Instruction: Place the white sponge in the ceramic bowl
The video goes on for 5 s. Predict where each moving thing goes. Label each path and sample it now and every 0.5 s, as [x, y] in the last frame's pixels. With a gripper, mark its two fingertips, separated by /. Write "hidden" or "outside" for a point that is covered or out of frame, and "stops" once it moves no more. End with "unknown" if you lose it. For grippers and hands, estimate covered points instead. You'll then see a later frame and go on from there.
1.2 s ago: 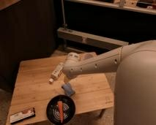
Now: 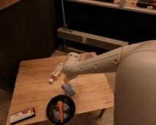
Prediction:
robot's right gripper: [65, 81]/[78, 71] [65, 81]/[78, 71] [65, 81]/[78, 71] [65, 81]/[78, 71] [65, 81]/[78, 71] [64, 76]/[77, 67] [63, 79]/[77, 70] [60, 86]/[73, 77] [58, 87]/[71, 78] [58, 89]/[70, 79] [58, 89]/[70, 81]

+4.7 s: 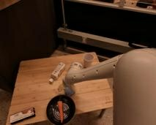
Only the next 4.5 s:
blue-grey sponge: [68, 89] [68, 89] [68, 89] [68, 89] [69, 90] [69, 90] [69, 88] [69, 79] [68, 85] [67, 98]
robot's right gripper: [58, 89]/[70, 80] [57, 90]/[69, 81] [58, 92]/[71, 83] [61, 90]/[69, 85] [65, 88]/[66, 87] [65, 87]/[66, 87] [65, 83]/[66, 82] [64, 74]/[65, 73] [64, 78]/[65, 77] [61, 96]/[62, 95]

